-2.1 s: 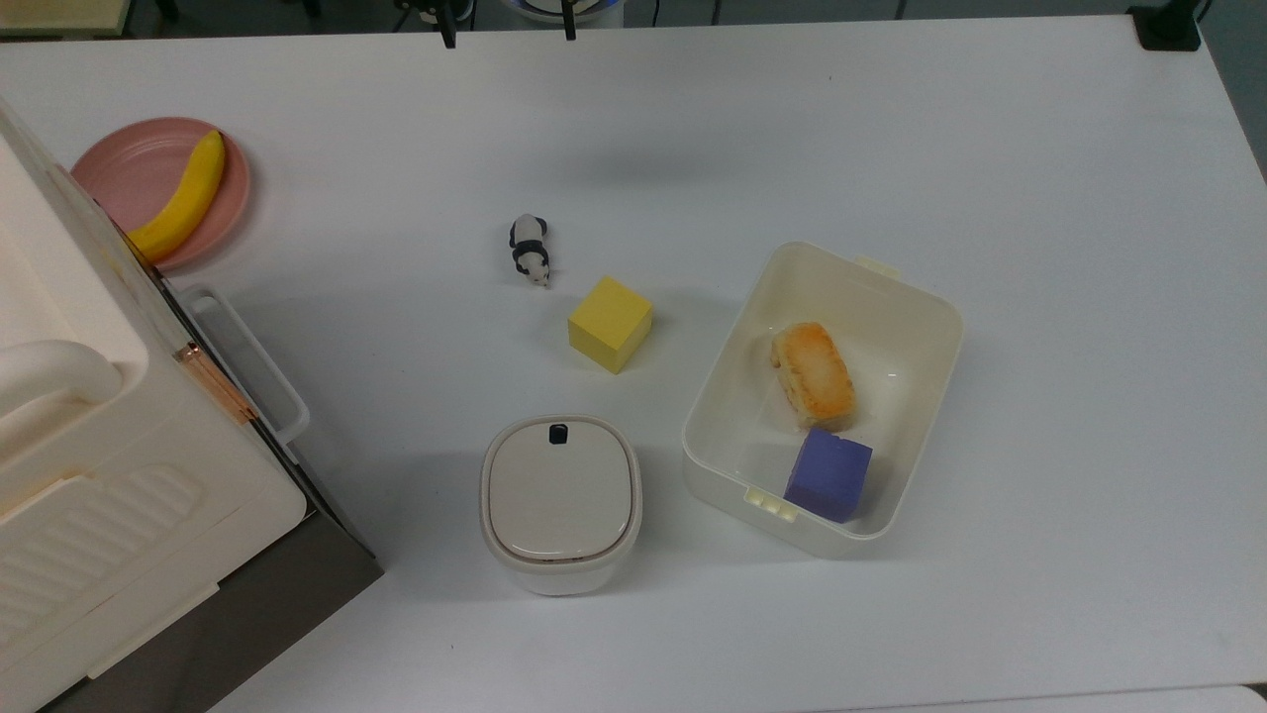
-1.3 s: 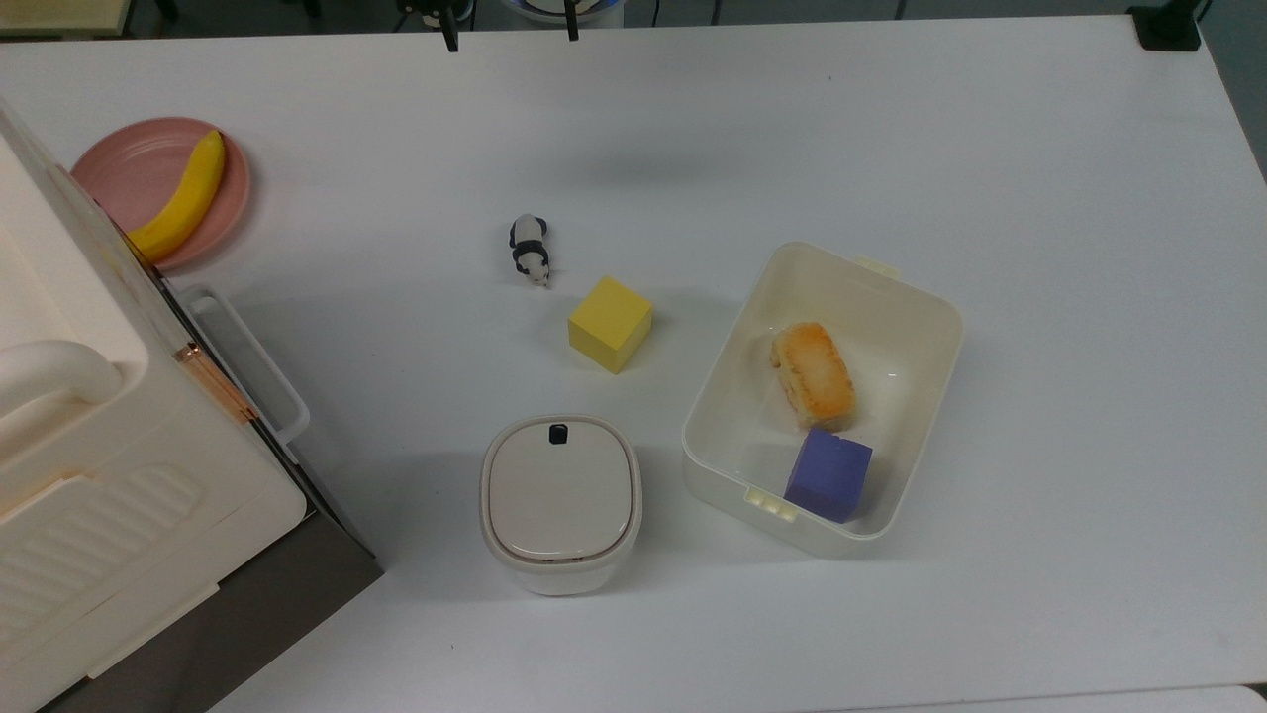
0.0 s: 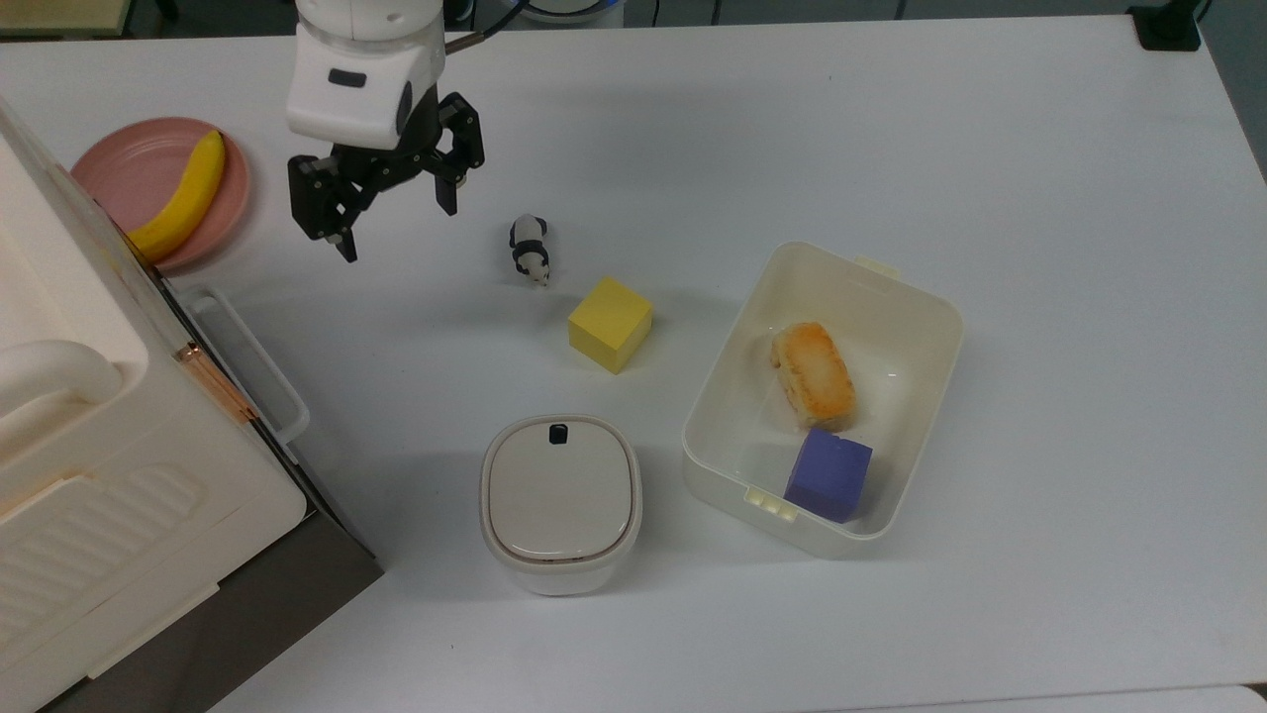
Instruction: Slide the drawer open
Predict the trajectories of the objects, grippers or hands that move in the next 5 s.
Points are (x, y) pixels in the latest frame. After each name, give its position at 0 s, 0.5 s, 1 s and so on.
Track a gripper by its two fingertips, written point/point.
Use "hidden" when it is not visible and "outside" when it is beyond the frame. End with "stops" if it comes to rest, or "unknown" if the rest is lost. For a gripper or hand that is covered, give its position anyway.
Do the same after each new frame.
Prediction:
gripper: (350, 253)/(443, 210) (317, 275)/(404, 227) (266, 321)/(359, 278) (252, 346)/(345, 305) (252, 352)/(344, 311) (242, 359)/(328, 322) (236, 361)/(317, 328) (236, 361)/(304, 334) (244, 363)/(302, 339) (262, 361)/(286, 352) (267, 359)/(279, 354)

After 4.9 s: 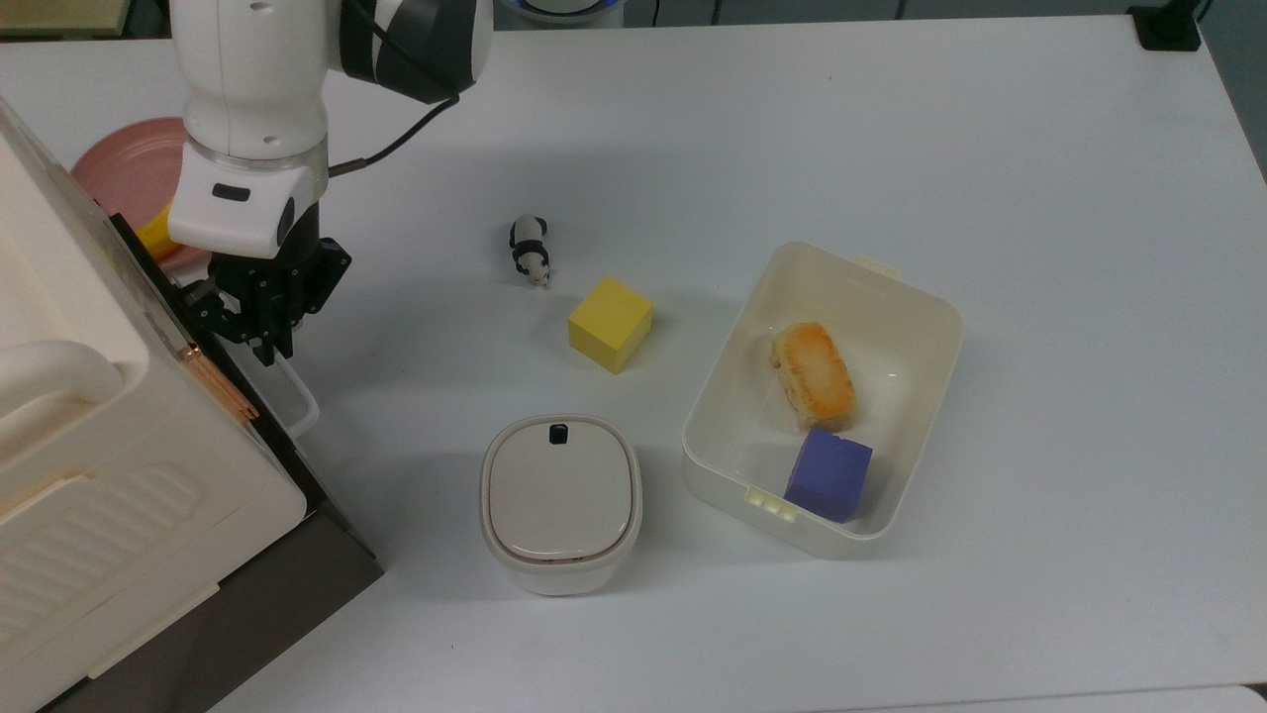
wooden drawer with white handle: (249, 380) (249, 380) (260, 366) (281, 351) (293, 344) (298, 343) (300, 341) stops
gripper: (267, 359)/(279, 354) (269, 359)/(281, 354) (301, 342)/(312, 337) (371, 308)/(381, 302) (380, 304)/(390, 298) (387, 304)/(397, 298) (397, 319)/(457, 274) (412, 284)/(481, 233) (439, 263)/(472, 239) (513, 119)/(611, 94) (422, 41)/(530, 63)

